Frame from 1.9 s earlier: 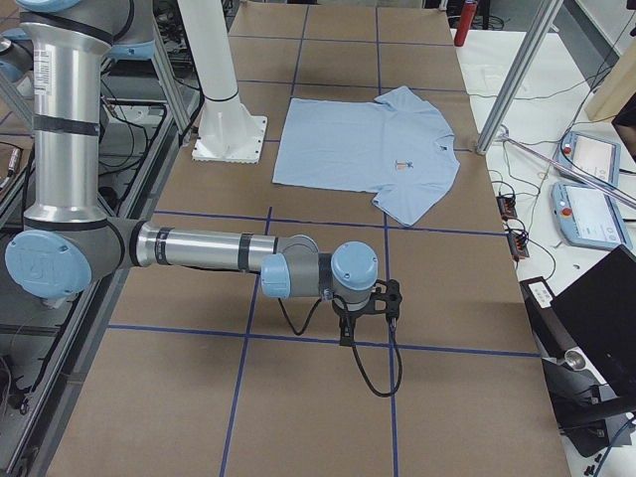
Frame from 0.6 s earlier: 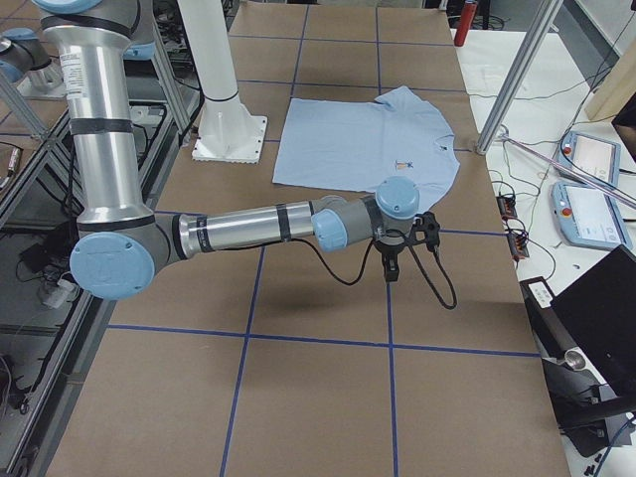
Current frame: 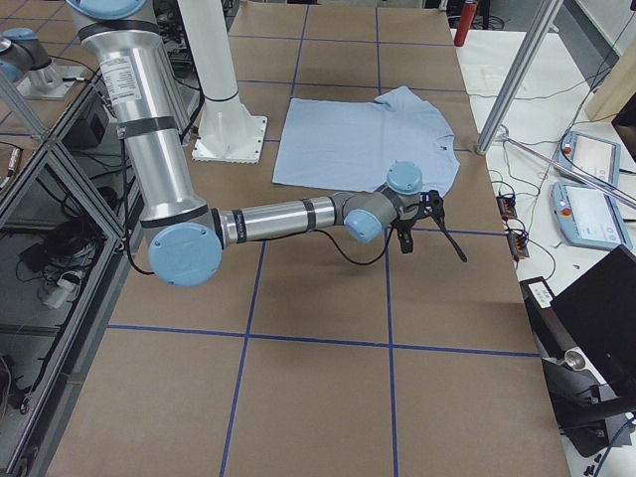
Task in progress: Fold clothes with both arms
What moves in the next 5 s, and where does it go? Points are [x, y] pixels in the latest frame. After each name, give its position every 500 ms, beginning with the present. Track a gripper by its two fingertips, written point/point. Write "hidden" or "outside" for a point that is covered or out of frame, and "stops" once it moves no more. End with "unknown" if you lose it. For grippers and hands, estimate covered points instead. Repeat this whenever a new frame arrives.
robot's left gripper: outside/[384, 1] outside/[385, 2] outside/[385, 2] outside/[385, 2] outside/[384, 2] outside/[384, 2] outside/[384, 3] outside/[384, 3] outside/[385, 3] outside/[391, 4] [394, 26]/[393, 34]
robot's right gripper: [398, 223]/[404, 249] [407, 208]/[413, 230] [405, 207]/[410, 228] [404, 211]/[409, 231] [405, 216]/[409, 231] [407, 223]/[407, 223] [409, 195]/[409, 196] [403, 153]/[403, 153] [409, 145]/[410, 148] [419, 141]/[422, 157] [419, 132]/[421, 150]

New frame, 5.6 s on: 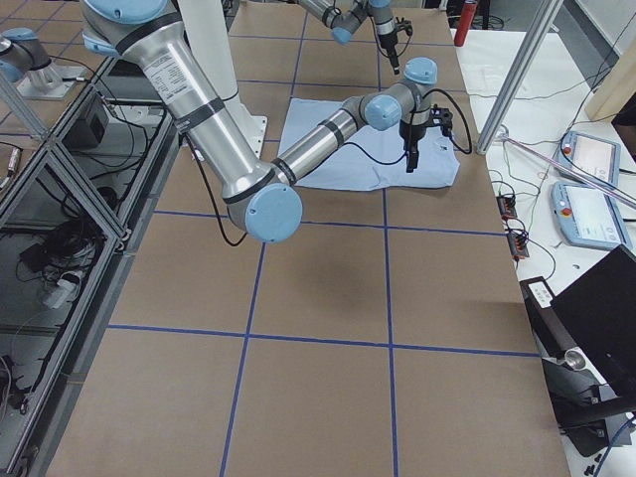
robot's left gripper: [393, 65]/[396, 74] [403, 75]/[407, 85] [403, 80]/[407, 90] [402, 84]/[405, 93] [402, 86]/[404, 93] [404, 90]/[405, 90] [409, 88]/[409, 88] [409, 114]/[410, 115] [407, 118]/[412, 126] [419, 108]/[426, 117] [429, 102]/[436, 112]
robot's right gripper: [407, 151]/[409, 171] [403, 154]/[406, 175] [402, 154]/[405, 175] [402, 155]/[405, 176] [402, 155]/[405, 176] [402, 155]/[405, 176] [401, 156]/[404, 177] [401, 158]/[404, 179] stops

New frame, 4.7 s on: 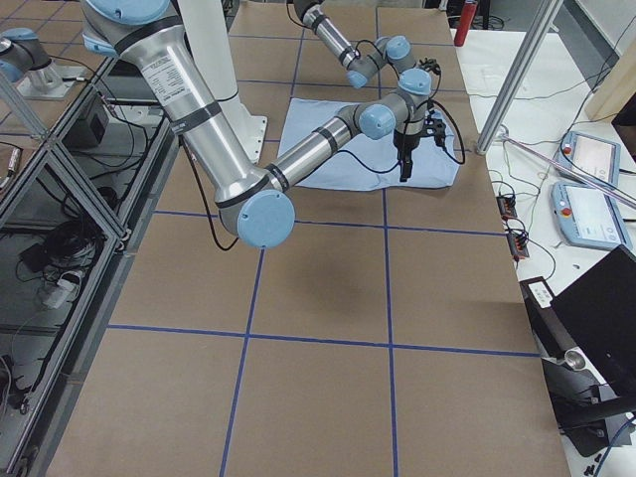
robot's left gripper: [425, 104]/[432, 114] [430, 103]/[437, 112] [434, 106]/[440, 113] [436, 109]/[438, 112] [437, 110]/[438, 110] [444, 102]/[444, 102] [446, 97]/[447, 99] [444, 90]/[449, 101] [422, 83]/[424, 94] [389, 67]/[388, 77] [368, 65]/[365, 74]
robot's right gripper: [400, 161]/[403, 181] [400, 162]/[403, 183] [400, 163]/[403, 184] [400, 164]/[403, 184] [400, 165]/[403, 185] [400, 165]/[403, 185] [400, 165]/[403, 185] [400, 165]/[403, 185] [387, 159]/[387, 180] [353, 155]/[350, 176] [318, 159]/[313, 179]

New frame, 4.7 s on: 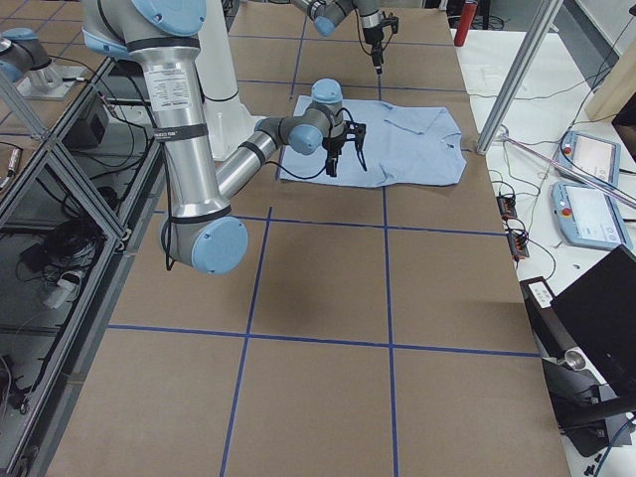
robot's left gripper: [381, 65]/[379, 74] [361, 67]/[357, 76] [359, 69]/[355, 78] [359, 69]/[355, 78] [359, 70]/[355, 78] [359, 70]/[355, 79] [359, 70]/[355, 79] [344, 80]/[342, 88] [316, 90]/[317, 99] [306, 89]/[307, 99] [303, 90]/[304, 101]
robot's right gripper: [338, 156]/[333, 177] [303, 161]/[299, 180] [282, 163]/[278, 181] [284, 169]/[279, 186] [288, 169]/[284, 183] [287, 174]/[285, 180] [287, 174]/[287, 174] [288, 160]/[288, 160] [292, 151]/[291, 151] stops

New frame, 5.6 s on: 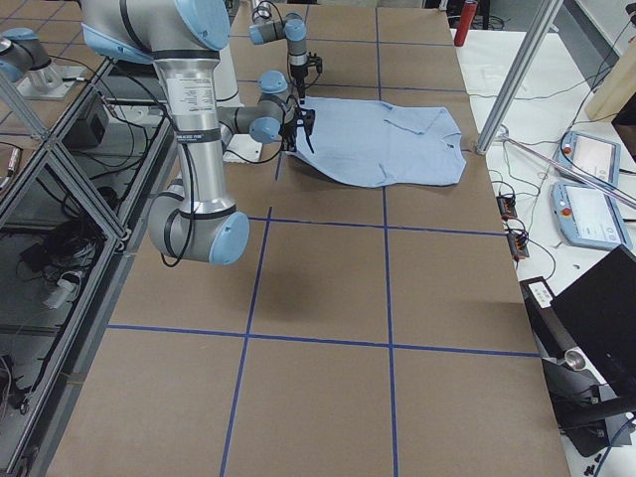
light blue t-shirt: [376, 140] [376, 140] [376, 140] [375, 140] [375, 140] [369, 140] [355, 140] [345, 139] [352, 140] [359, 141] [366, 142]
robot's left gripper: [301, 93]/[302, 104] [302, 94]/[303, 104] [301, 96]/[303, 104] [301, 97]/[302, 103] [302, 99]/[302, 101] [301, 98]/[301, 98] [285, 91]/[285, 92] [269, 82]/[269, 82] [275, 80]/[275, 80] [302, 77]/[302, 78] [333, 81]/[333, 81]
robot's right gripper: [294, 151]/[294, 151] [295, 151]/[295, 151] [296, 150]/[296, 151] [296, 151]/[296, 151] [296, 151]/[296, 151] [295, 150]/[295, 150] [280, 153]/[280, 153] [258, 154]/[258, 154] [273, 143]/[273, 143] [316, 146]/[316, 147] [349, 148]/[348, 148]

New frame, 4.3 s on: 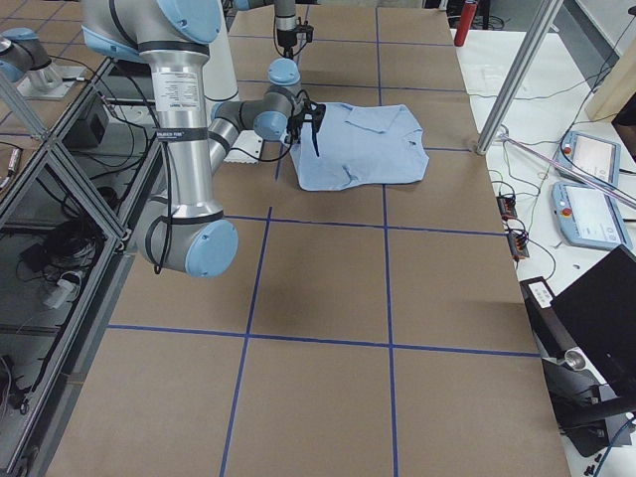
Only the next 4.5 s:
light blue t-shirt: [356, 141] [363, 142] [370, 142] [374, 142] [377, 141] stops
robot's left gripper: [291, 78]/[291, 78] [318, 79]/[318, 79] [356, 77]/[356, 77] [375, 77]/[375, 77] [382, 86]/[383, 86] [391, 90]/[391, 91] [397, 91]/[397, 91] [398, 92]/[398, 92] [397, 90]/[399, 95] [396, 85]/[401, 96]
robot's right gripper: [298, 142]/[298, 143] [337, 148]/[336, 149] [358, 147]/[358, 148] [384, 150]/[383, 151] [407, 157]/[406, 158] [415, 161]/[414, 161] [417, 163]/[417, 164] [415, 163]/[414, 163] [414, 162]/[413, 165] [407, 151]/[399, 169]

